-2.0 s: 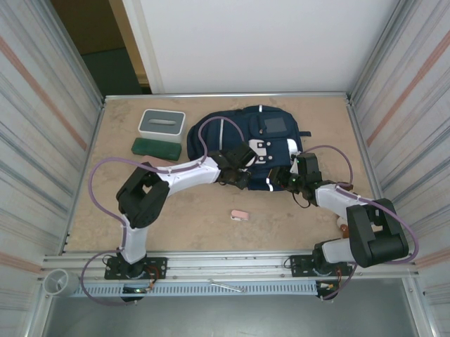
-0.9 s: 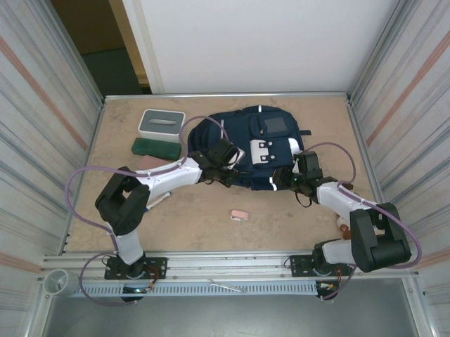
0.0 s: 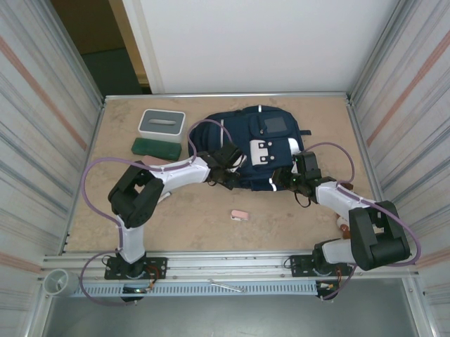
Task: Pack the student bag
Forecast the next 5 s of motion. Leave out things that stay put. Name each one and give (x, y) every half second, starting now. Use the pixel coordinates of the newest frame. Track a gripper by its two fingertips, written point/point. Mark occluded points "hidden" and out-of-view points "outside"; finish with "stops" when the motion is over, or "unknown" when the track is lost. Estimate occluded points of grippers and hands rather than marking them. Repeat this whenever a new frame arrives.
navy blue backpack: (248, 147) (248, 147) (248, 147) (249, 147) (251, 148) (251, 148) (256, 147) (257, 146) (261, 147) (265, 148) (267, 148)
robot's left gripper: (231, 179)/(232, 180) (229, 180)/(231, 182) (229, 180)/(230, 180) (226, 175)/(227, 176) (235, 181)/(236, 182) (239, 184)/(240, 184) (232, 177)/(233, 177) (241, 180)/(242, 180) (248, 180)/(249, 181) (247, 181)/(248, 181) (233, 175)/(234, 175)
robot's right gripper: (276, 177)/(285, 180) (276, 177)/(285, 180) (276, 177)/(285, 180) (282, 173)/(291, 177) (280, 167)/(291, 173) (282, 172)/(283, 172) (294, 166)/(294, 166) (290, 151)/(298, 155) (270, 180)/(284, 190) (280, 177)/(281, 177) (293, 174)/(293, 174)

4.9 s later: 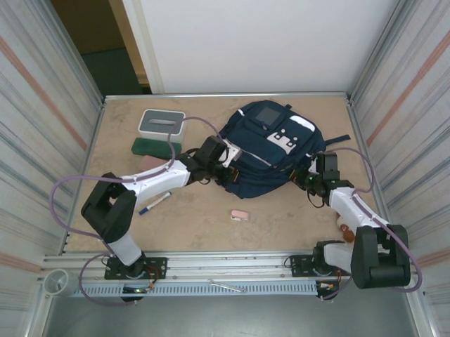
navy blue backpack: (269, 148) (261, 149) (253, 150) (247, 151) (253, 150) (248, 145) stops
robot's left gripper: (234, 174)/(235, 175) (241, 181)/(242, 182) (252, 179)/(253, 179) (252, 179)/(252, 179) (230, 176)/(231, 176) (247, 174)/(248, 174) (254, 178)/(255, 178) (252, 180)/(252, 180) (226, 173)/(227, 174) (215, 162)/(216, 162) (213, 155)/(216, 156)
robot's right gripper: (293, 176)/(293, 176) (287, 163)/(287, 163) (280, 165)/(293, 173) (273, 176)/(275, 177) (289, 170)/(289, 170) (287, 156)/(293, 160) (279, 170)/(292, 178) (282, 170)/(282, 170) (292, 167)/(292, 167) (293, 170)/(293, 170) (292, 172)/(292, 172)

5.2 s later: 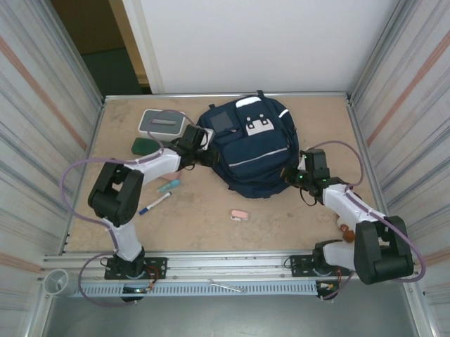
robot's left gripper: (207, 155)/(216, 157) (210, 159)/(222, 161) (217, 166)/(228, 169) (215, 160)/(227, 164) (214, 162)/(231, 170) (214, 163)/(228, 165) (219, 164)/(224, 164) (215, 153)/(226, 153) (225, 147)/(237, 162) (231, 153)/(234, 159) (225, 139)/(226, 140)
robot's right gripper: (283, 173)/(284, 174) (278, 154)/(294, 159) (274, 152)/(281, 155) (275, 139)/(275, 139) (275, 130)/(275, 130) (265, 143)/(277, 150) (272, 153)/(272, 153) (273, 144)/(273, 144) (272, 132)/(272, 132) (269, 129)/(269, 129) (254, 134)/(270, 129)

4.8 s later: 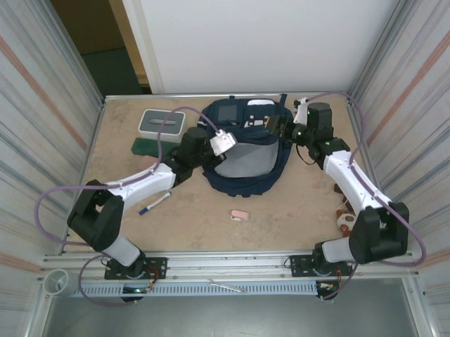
pink pencil case: (160, 167) (160, 167) (160, 167) (160, 167) (164, 167) (168, 165) (173, 164) (177, 162) stops
robot's left gripper: (227, 144)/(228, 145) (227, 138)/(227, 139) (173, 131)/(194, 136) (145, 170)/(165, 160) (155, 170)/(176, 163) (158, 164)/(180, 159) (149, 161)/(169, 153) (163, 172)/(181, 167) (162, 151)/(184, 157) (158, 152)/(178, 163) (187, 154)/(192, 173)
robot's right gripper: (267, 122)/(278, 126) (242, 145)/(254, 133) (246, 134)/(247, 133) (246, 136)/(247, 135) (246, 138)/(247, 137) (247, 138)/(247, 137) stops

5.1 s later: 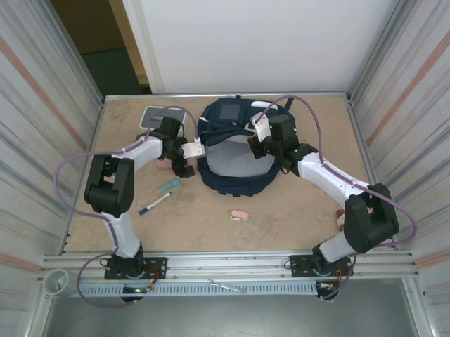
pink pencil case: (177, 162) (177, 161) (201, 155) (224, 149) (243, 144) (244, 144) (244, 143) (246, 141) stops
dark green case: (159, 144) (159, 144) (159, 144) (159, 144) (159, 144) (159, 144) (159, 144) (159, 144) (159, 144) (159, 144) (171, 152)
robot's left gripper: (190, 152)/(193, 172) (193, 154)/(194, 170) (192, 146)/(193, 162) (234, 151)/(231, 170) (262, 145)/(256, 161) (254, 144)/(250, 166) (242, 157)/(241, 162) (245, 144)/(245, 156) (164, 128)/(182, 133) (155, 142)/(170, 138) (165, 151)/(178, 147)
robot's right gripper: (251, 139)/(252, 138) (255, 140)/(256, 139) (257, 140)/(257, 140) (263, 123)/(263, 123) (261, 117)/(262, 117) (261, 118)/(262, 118) (261, 121)/(262, 121) (263, 121)/(263, 121) (265, 122)/(265, 122) stops

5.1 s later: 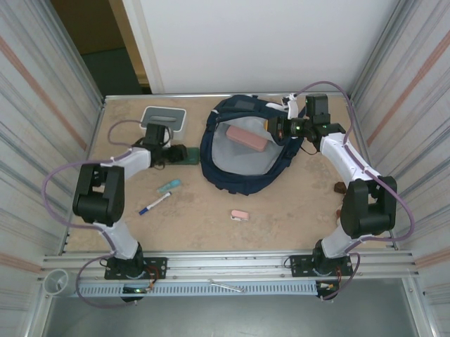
dark green case: (175, 155) (176, 162) (176, 164) (176, 165) (183, 165) (215, 161) (247, 156) (249, 157) (254, 148) (252, 145) hidden
robot's left gripper: (172, 157)/(185, 154) (170, 147)/(187, 157) (187, 151)/(193, 168) (191, 155)/(194, 171) (187, 155)/(190, 169) (229, 147)/(225, 165) (261, 151)/(253, 169) (244, 153)/(240, 169) (246, 141)/(245, 153) (238, 142)/(239, 161) (216, 148)/(227, 168)
robot's right gripper: (265, 125)/(266, 125) (266, 125)/(266, 125) (266, 126)/(266, 126) (266, 126)/(266, 126) (266, 126)/(266, 126) (270, 120)/(270, 120) (269, 119)/(270, 119) (269, 119)/(269, 119) (267, 121)/(267, 121) (267, 130)/(268, 130) (264, 157)/(274, 159)

